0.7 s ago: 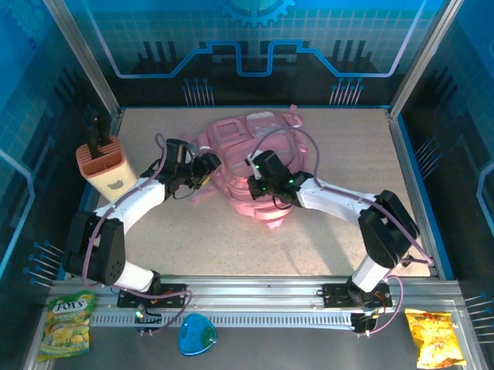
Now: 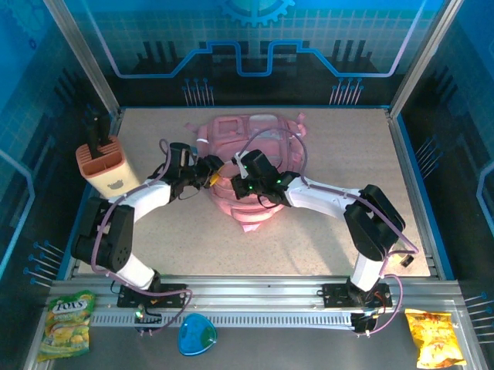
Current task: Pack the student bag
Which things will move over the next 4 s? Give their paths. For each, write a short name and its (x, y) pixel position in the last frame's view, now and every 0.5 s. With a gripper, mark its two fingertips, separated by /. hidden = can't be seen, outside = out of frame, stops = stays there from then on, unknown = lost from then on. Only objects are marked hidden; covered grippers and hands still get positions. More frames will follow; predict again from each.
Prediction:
robot's left gripper: (219, 175)/(224, 165) (222, 168)/(223, 167) (223, 170)/(224, 169) (221, 170)/(222, 169) (222, 170)/(223, 170) (197, 158)/(211, 153) (161, 179)/(186, 171) (148, 178)/(175, 172) (163, 176)/(188, 176)
robot's right gripper: (234, 182)/(235, 182) (235, 182)/(236, 182) (274, 181)/(275, 181) (287, 173)/(288, 173) (289, 165)/(290, 164) (299, 161)/(323, 155) (334, 175)/(363, 177) (333, 176)/(361, 179) (322, 173)/(349, 171)

